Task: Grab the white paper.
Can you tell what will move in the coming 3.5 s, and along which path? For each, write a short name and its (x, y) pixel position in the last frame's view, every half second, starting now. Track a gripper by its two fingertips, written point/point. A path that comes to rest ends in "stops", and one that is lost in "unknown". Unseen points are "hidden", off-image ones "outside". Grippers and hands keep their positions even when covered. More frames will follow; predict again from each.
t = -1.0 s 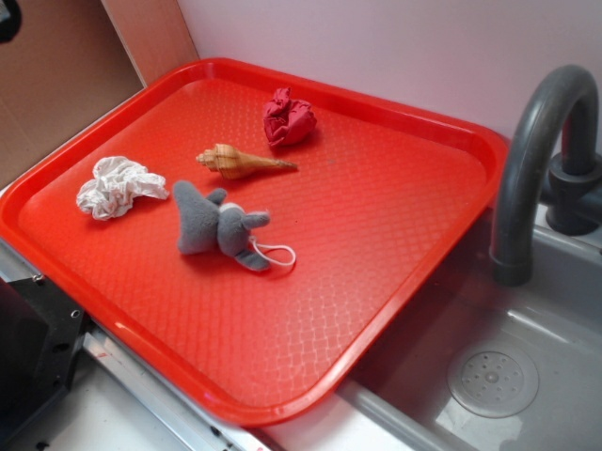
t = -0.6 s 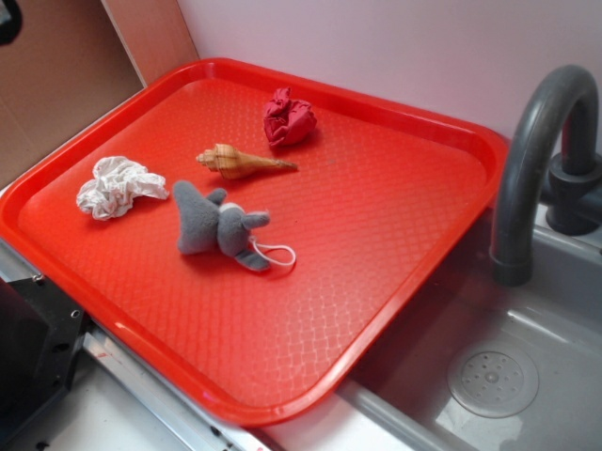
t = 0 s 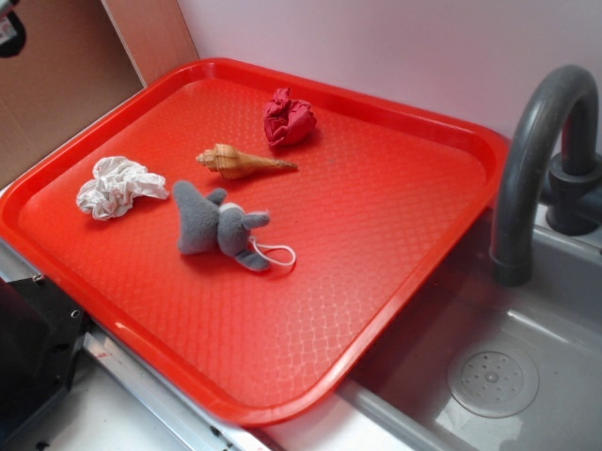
crumpled white paper: (119, 187) (119, 187) (119, 187) (119, 188) (119, 192) (106, 187) (97, 125) (83, 23)
robot's right gripper: outside/(8, 45) outside/(40, 90) (45, 107)/(87, 135) (87, 150)/(123, 181) (90, 173)/(122, 202) (86, 181)/(106, 196) (91, 121)/(103, 129) outside

